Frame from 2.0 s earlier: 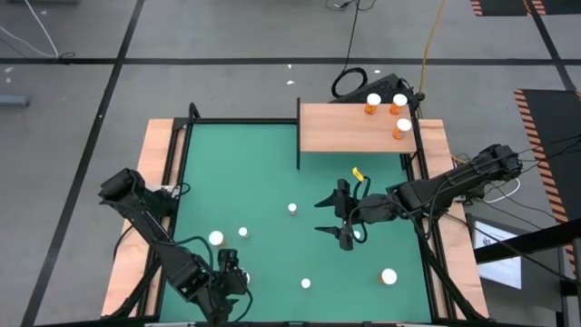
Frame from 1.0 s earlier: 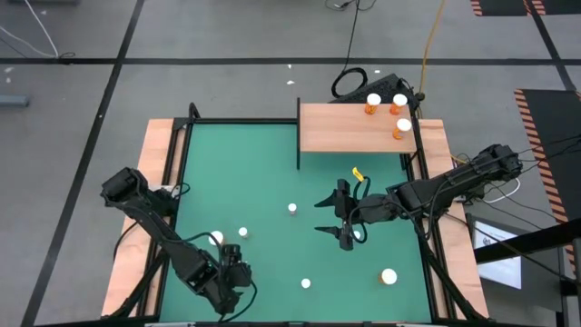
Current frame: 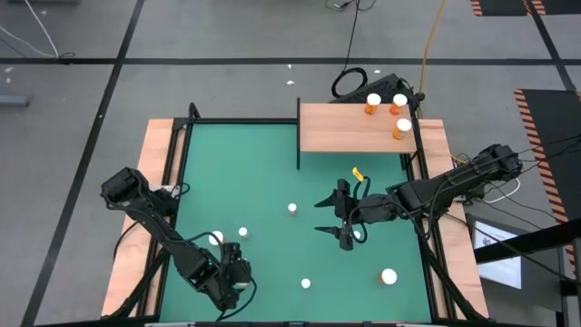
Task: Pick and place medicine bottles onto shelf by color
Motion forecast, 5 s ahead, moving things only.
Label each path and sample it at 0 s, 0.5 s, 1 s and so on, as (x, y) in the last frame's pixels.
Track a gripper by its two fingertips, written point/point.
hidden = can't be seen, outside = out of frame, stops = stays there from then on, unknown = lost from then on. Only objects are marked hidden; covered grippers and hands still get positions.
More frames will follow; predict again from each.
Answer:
orange pill bottle with white cap: (242, 281) (242, 281) hidden (257, 275) (272, 260) (283, 250) (291, 244) (294, 244) (294, 243) stops
robot's left gripper: (245, 265)/(244, 289) (244, 270)/(243, 290) (245, 272)/(243, 287) (259, 270)/(255, 284) (274, 250)/(270, 264) (288, 240)/(283, 256) (295, 237)/(290, 253) (299, 236)/(294, 252) (297, 238)/(292, 255) (297, 233)/(293, 250) (297, 232)/(293, 249)
robot's right gripper: (315, 228)/(315, 207) (315, 228)/(315, 207) (315, 228)/(315, 207) (310, 227)/(310, 205) (303, 234)/(303, 212) (303, 245)/(300, 221) (298, 250)/(293, 226) stops

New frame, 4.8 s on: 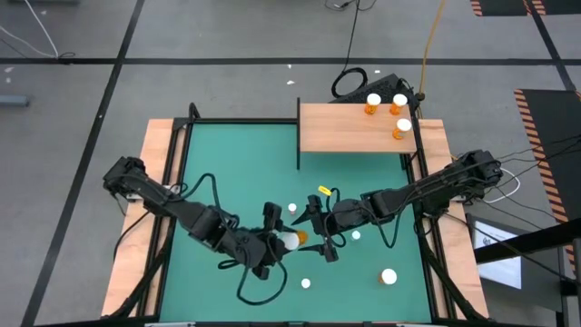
orange pill bottle with white cap: (294, 240) (294, 238) (292, 238) (276, 249) (259, 260) (257, 259) (258, 254) (259, 249) stops
robot's left gripper: (297, 232)/(293, 249) (297, 231)/(293, 248) (297, 231)/(293, 252) (299, 223)/(295, 249) (275, 235)/(273, 251) (254, 242)/(252, 264) (254, 253)/(251, 273) (254, 247)/(252, 266) (253, 240)/(253, 258) stops
robot's right gripper: (298, 249)/(292, 225) (296, 242)/(292, 227) (295, 239)/(293, 228) (296, 237)/(294, 228) (308, 232)/(306, 223) (313, 234)/(311, 224) stops

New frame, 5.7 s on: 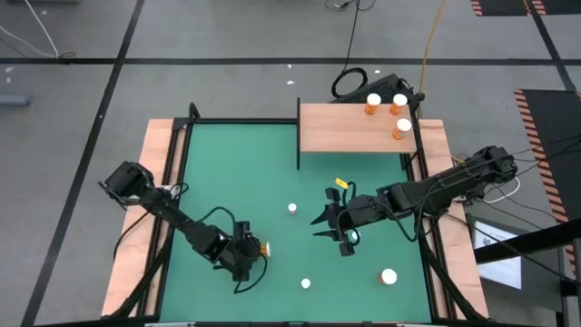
orange pill bottle with white cap: (260, 249) (276, 253) (291, 257) (304, 232) (310, 213) (315, 213) (317, 212) (318, 211) (318, 207) (313, 192) (313, 196)
robot's left gripper: (257, 245)/(257, 259) (272, 254)/(270, 267) (292, 247)/(288, 260) (303, 219)/(301, 234) (312, 204)/(310, 219) (315, 207)/(313, 223) (320, 207)/(317, 222) (319, 207)/(316, 223) (304, 194)/(302, 218) (298, 190)/(298, 211) (306, 189)/(306, 212)
robot's right gripper: (312, 234)/(311, 225) (313, 234)/(311, 225) (317, 228)/(315, 219) (325, 221)/(323, 212) (324, 217)/(323, 206) (315, 225)/(313, 199) (310, 221)/(309, 199) (312, 219)/(310, 205) (312, 215)/(310, 200) (309, 199)/(309, 189) (309, 204)/(308, 193)

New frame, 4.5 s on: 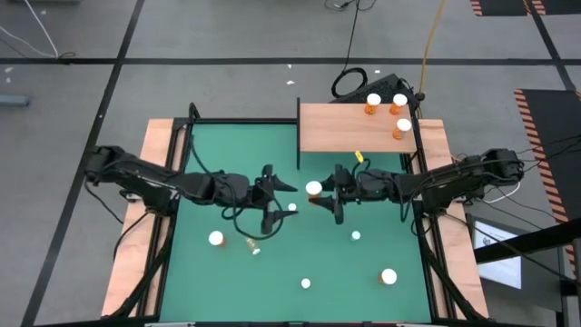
robot's left gripper: (298, 190)/(298, 211) (306, 189)/(306, 212) (307, 188)/(309, 209) (318, 186)/(321, 206) (319, 190)/(321, 202) (319, 187)/(321, 199) (317, 182)/(319, 194) (317, 184)/(319, 197) (316, 187)/(318, 199) (316, 187)/(318, 200) (312, 184)/(314, 201)
robot's right gripper: (309, 199)/(309, 189) (309, 204)/(308, 193) (311, 201)/(310, 189) (311, 200)/(310, 188) (311, 199)/(310, 187) (319, 198)/(323, 176) (331, 193)/(338, 173) (317, 201)/(318, 178) (316, 194)/(317, 172) (316, 199)/(315, 181) (320, 198)/(320, 182)

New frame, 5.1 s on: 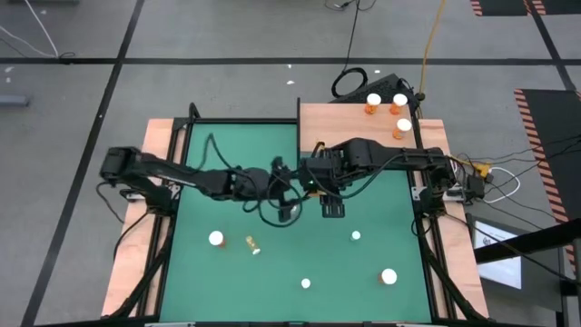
orange pill bottle with white cap: (316, 187) (320, 177) (323, 176) (315, 179) (309, 181) (306, 179) (306, 174) (305, 168) stops
robot's left gripper: (306, 178)/(309, 197) (279, 167)/(284, 190) (288, 159)/(293, 180) (302, 174)/(303, 191) (303, 167)/(305, 192) (303, 170)/(304, 185) (301, 167)/(302, 180) (301, 164)/(303, 177) stops
robot's right gripper: (323, 198)/(323, 182) (326, 186)/(327, 171) (329, 184)/(331, 170) (318, 188)/(318, 174) (314, 189)/(313, 174) (311, 187)/(310, 173) (308, 181)/(307, 162) (309, 171)/(309, 144) (306, 174)/(306, 147) (308, 177)/(308, 151) (307, 173)/(307, 157)

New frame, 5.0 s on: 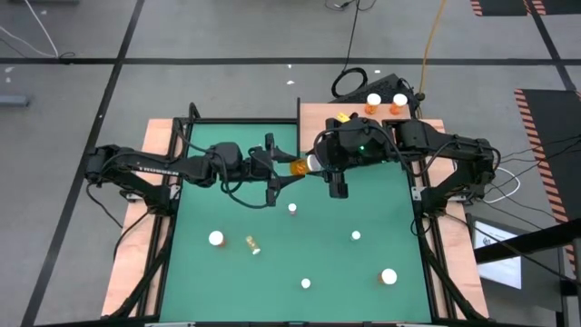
orange pill bottle with white cap: (304, 165) (295, 209) (295, 228) (298, 230) (298, 230) (298, 231) (299, 229) (301, 227) (303, 224) (308, 218) (315, 208)
small vial of pink pills: (292, 209) (277, 212) (271, 213) stops
robot's left gripper: (305, 161)/(305, 176) (299, 154)/(301, 181) (272, 162)/(274, 186) (276, 194)/(273, 215) (277, 200)/(275, 217) (281, 204)/(278, 221) (281, 204)/(278, 222) (280, 204)/(278, 222) (281, 205)/(278, 223) (289, 207)/(285, 225) (302, 193)/(302, 212)
robot's right gripper: (307, 173)/(307, 157) (313, 171)/(314, 155) (322, 183)/(323, 171) (313, 202)/(313, 190) (306, 223)/(304, 205) (302, 231)/(300, 213) (302, 241)/(296, 224) (300, 237)/(295, 223) (301, 232)/(298, 222) (308, 223)/(304, 212) (319, 213)/(316, 200)

